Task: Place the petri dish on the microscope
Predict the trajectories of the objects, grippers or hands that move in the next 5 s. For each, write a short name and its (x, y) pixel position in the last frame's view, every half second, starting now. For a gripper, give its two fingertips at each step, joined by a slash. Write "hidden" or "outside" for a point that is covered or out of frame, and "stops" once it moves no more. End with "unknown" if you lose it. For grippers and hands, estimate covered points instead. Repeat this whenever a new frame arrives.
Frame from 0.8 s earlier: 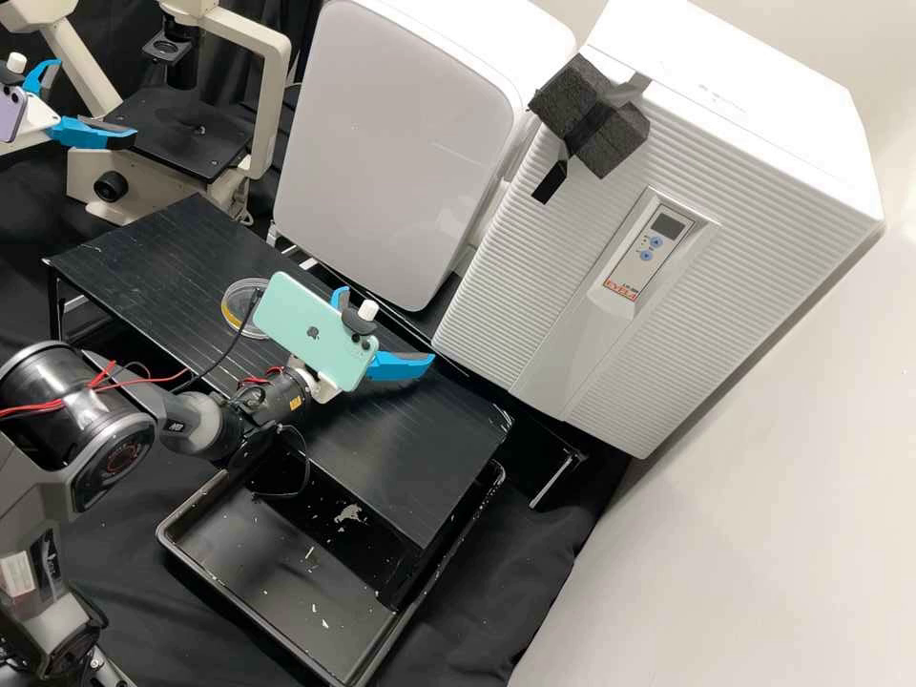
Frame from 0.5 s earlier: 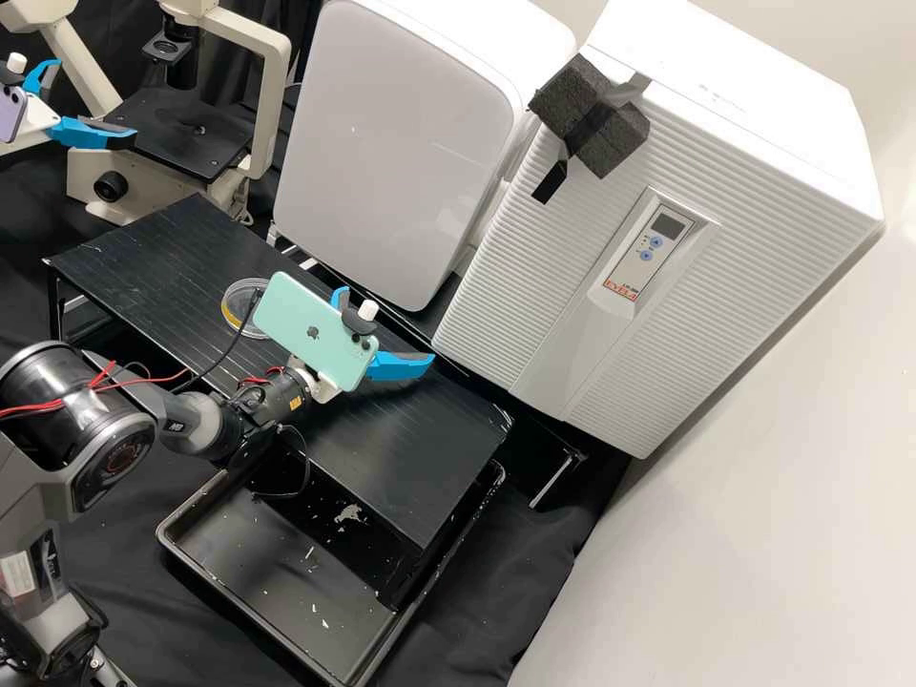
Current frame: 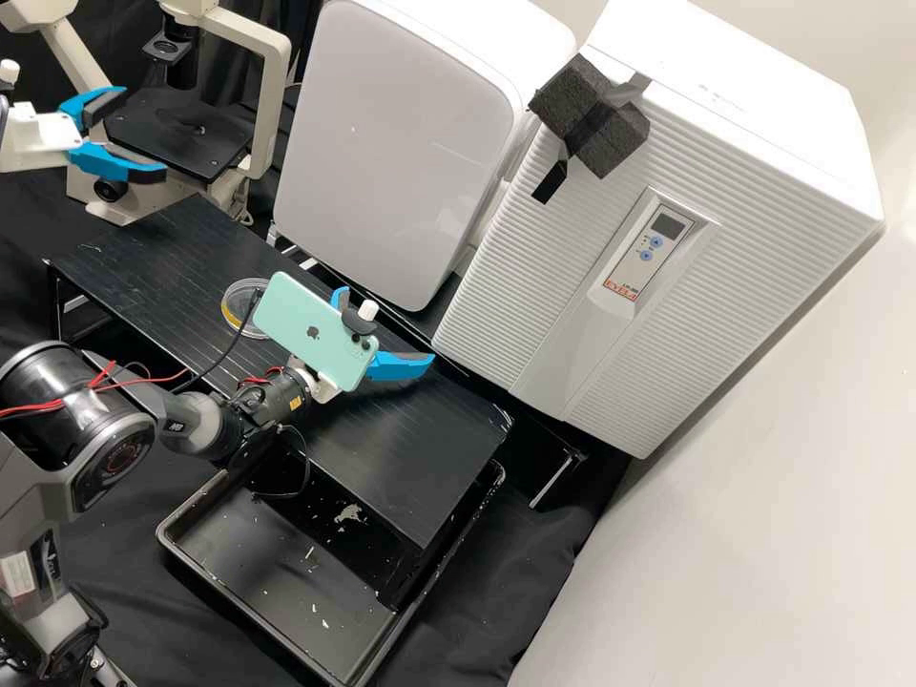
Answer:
clear petri dish with yellow contents: (253, 308) (253, 308) (253, 308) (253, 308) (253, 308) (253, 308) (253, 307) (253, 306) (249, 298) (225, 245) (194, 163)
left gripper: (126, 90)/(166, 169) (208, 198)/(190, 293) (235, 237)/(211, 324) (260, 270)/(230, 349) (268, 272)/(238, 355) (271, 272)/(244, 353) (274, 272)/(260, 341) (274, 273)/(265, 336) (267, 265)/(259, 326) (234, 210)/(235, 271) (190, 129)/(212, 183)

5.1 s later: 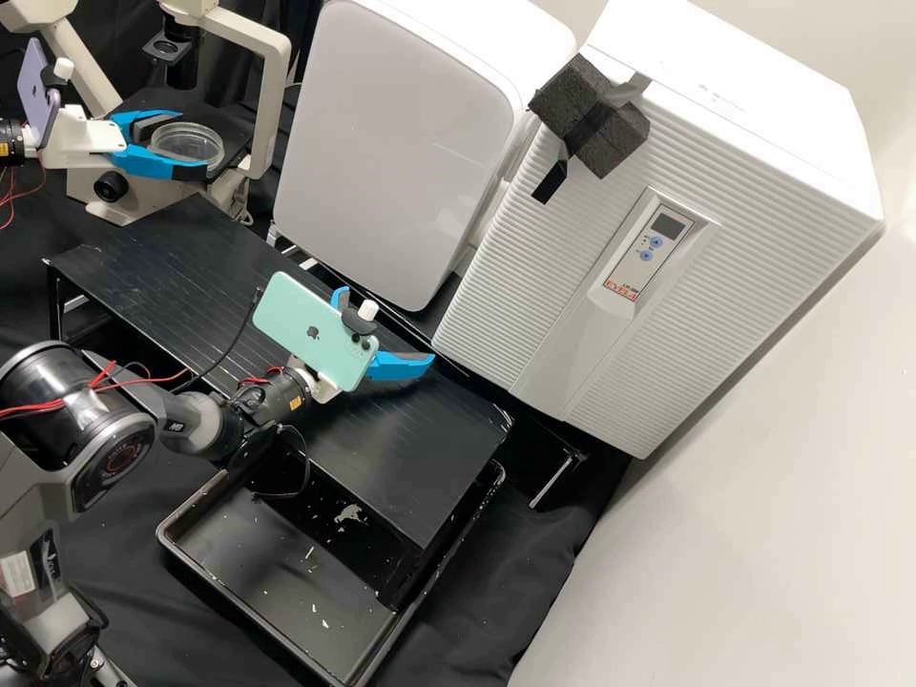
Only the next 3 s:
clear petri dish with yellow contents: (188, 147) (170, 139) (168, 123) stops
left gripper: (182, 115)/(208, 166) (160, 107)/(196, 153) (155, 94)/(196, 135) (152, 86)/(198, 127) (139, 85)/(191, 133) (102, 84)/(165, 138) (80, 83)/(149, 142)

